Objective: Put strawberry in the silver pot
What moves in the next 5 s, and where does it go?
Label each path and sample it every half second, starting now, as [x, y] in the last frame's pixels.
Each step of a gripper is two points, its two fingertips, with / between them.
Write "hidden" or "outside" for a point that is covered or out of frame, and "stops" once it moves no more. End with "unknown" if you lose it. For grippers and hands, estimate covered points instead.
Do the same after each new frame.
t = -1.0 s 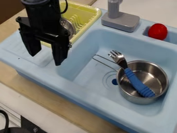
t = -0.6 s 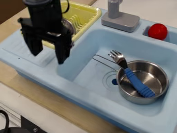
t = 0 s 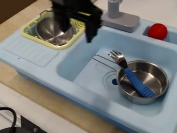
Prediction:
red strawberry: [158, 32] [158, 32] [158, 32] [158, 32] [158, 32] [158, 32] [158, 32] [150, 27] [141, 30] [136, 36] [151, 26]
black robot gripper: [64, 32]/[89, 42] [97, 24]/[123, 32] [121, 21]/[145, 28] [135, 23]/[159, 32] [144, 27]/[167, 36] [146, 30]/[168, 38] [147, 31]/[166, 39] [138, 26]/[158, 33] [130, 29]/[150, 36] [125, 32]/[145, 39] [139, 21]/[160, 30]

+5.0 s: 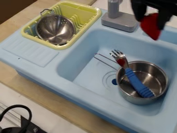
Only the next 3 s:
red strawberry: [151, 26] [147, 41] [143, 64] [144, 74] [150, 76] [153, 79] [153, 79]
black robot gripper: [139, 21]/[160, 30] [136, 36]/[157, 46] [131, 58]/[152, 69] [132, 67]/[153, 78] [129, 67]/[158, 79] [122, 60]/[152, 72] [104, 53]/[134, 63]

